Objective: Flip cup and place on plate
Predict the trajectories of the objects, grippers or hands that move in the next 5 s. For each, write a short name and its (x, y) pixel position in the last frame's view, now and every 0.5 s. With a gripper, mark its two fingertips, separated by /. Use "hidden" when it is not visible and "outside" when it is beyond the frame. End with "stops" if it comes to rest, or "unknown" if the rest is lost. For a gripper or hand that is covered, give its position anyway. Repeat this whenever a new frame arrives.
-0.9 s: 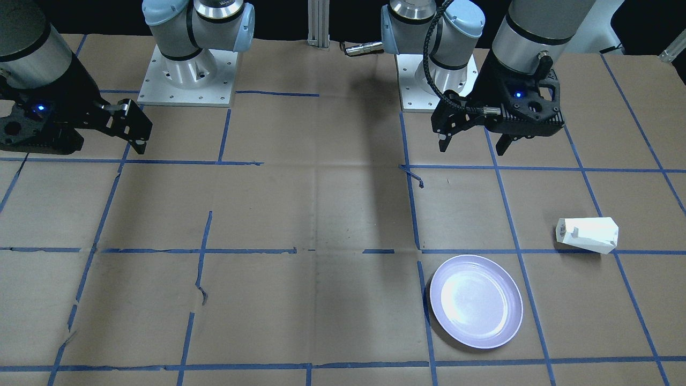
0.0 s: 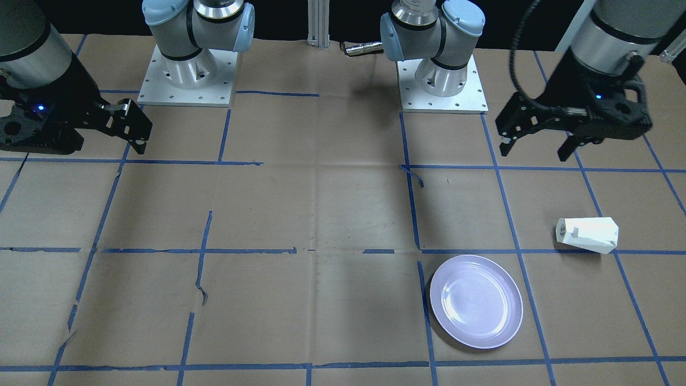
white faceted cup: (587, 234) (587, 234) (587, 234) (587, 234) (587, 234) (588, 234) (600, 238) (576, 254) (533, 275) (482, 298) (478, 296)
robot's left gripper: (611, 169)/(561, 163) (658, 195)/(621, 185) (661, 221)/(633, 204) (624, 224)/(607, 202) (608, 228)/(595, 206) (598, 224)/(595, 218) (604, 220)/(603, 219) (575, 225)/(574, 224) (520, 256)/(518, 255) (476, 277)/(474, 276) (467, 272)/(465, 271)

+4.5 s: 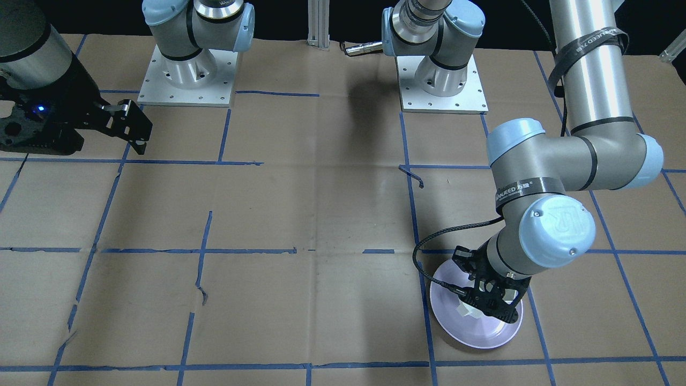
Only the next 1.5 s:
robot's left gripper: (474, 276)/(473, 276) (468, 272)/(464, 270) (485, 266)/(455, 253) (516, 216)/(464, 207)

